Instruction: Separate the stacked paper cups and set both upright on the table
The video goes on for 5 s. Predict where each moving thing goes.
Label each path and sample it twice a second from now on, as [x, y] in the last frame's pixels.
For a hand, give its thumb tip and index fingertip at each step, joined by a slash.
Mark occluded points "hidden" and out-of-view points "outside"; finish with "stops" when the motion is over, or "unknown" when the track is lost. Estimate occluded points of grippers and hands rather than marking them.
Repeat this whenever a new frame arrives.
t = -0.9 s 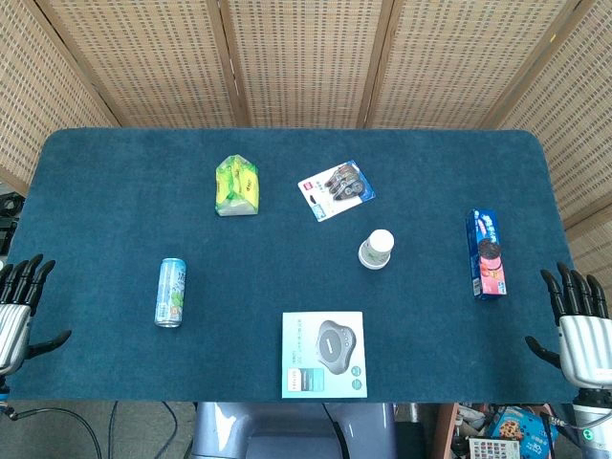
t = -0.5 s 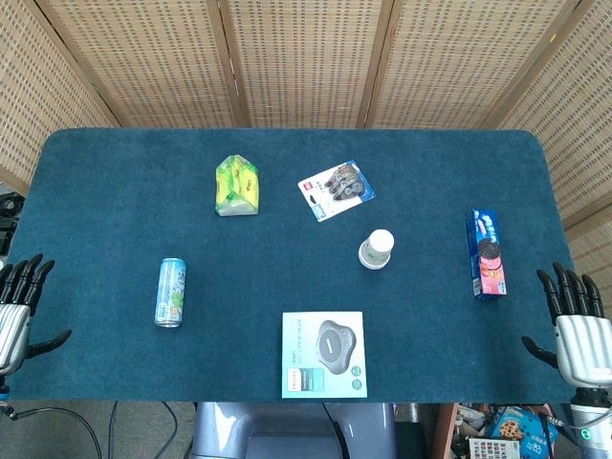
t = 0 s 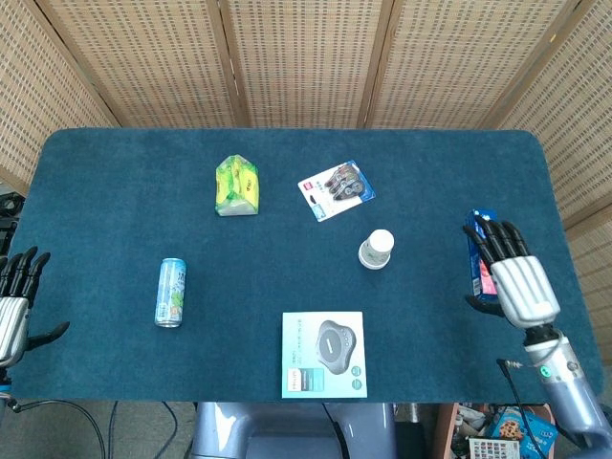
white paper cup: [377, 249] [377, 249] [377, 249] [377, 249] [375, 248] [351, 246] [315, 234] [295, 232] stops
white paper cup: [376, 251] [376, 251] [376, 251] [376, 251] [374, 250] [348, 248] [310, 236] [290, 234] stops
left robot hand: [69, 323]/[50, 253] [67, 316]/[47, 247] [66, 313]/[45, 245] [64, 313]/[44, 246] [65, 313]/[45, 246] [90, 284]/[73, 215] [151, 244]/[149, 177] [215, 235]/[220, 193] [254, 239]/[259, 211] [264, 241]/[270, 222] [266, 238]/[273, 226]
right robot hand: [466, 297]/[464, 227] [420, 278]/[404, 216] [394, 267]/[374, 216] [384, 263]/[369, 224] [381, 259]/[371, 230] [358, 257]/[353, 225] [323, 243]/[322, 212] [303, 239]/[307, 208] stops

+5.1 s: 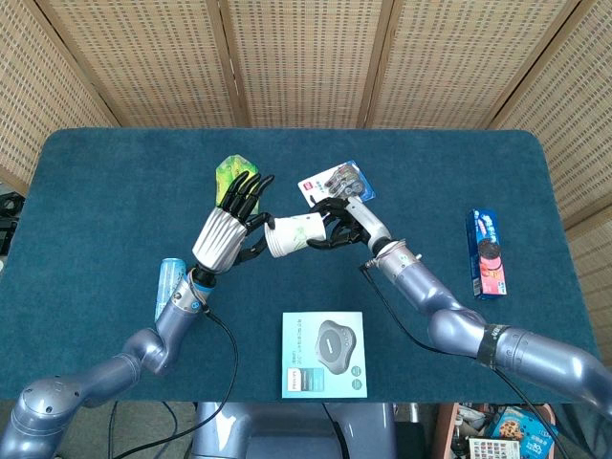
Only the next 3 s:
white paper cup: [298, 232] [302, 231] [325, 222] [354, 227] [374, 238] [380, 244] [378, 244]
white paper cup: [293, 234] [293, 234] [250, 237] [205, 235] [181, 246] [212, 243] [232, 253]
left robot hand: [267, 237]/[274, 227] [267, 236]/[274, 226] [239, 231]/[244, 223] [198, 226]/[202, 217] [174, 234]/[177, 217] [164, 242]/[168, 182] [118, 255]/[105, 186]
right robot hand: [307, 241]/[311, 210] [311, 240]/[315, 210] [333, 230]/[337, 202] [361, 237]/[361, 207] [382, 248]/[374, 213] [402, 254]/[387, 192] [440, 265]/[432, 197]

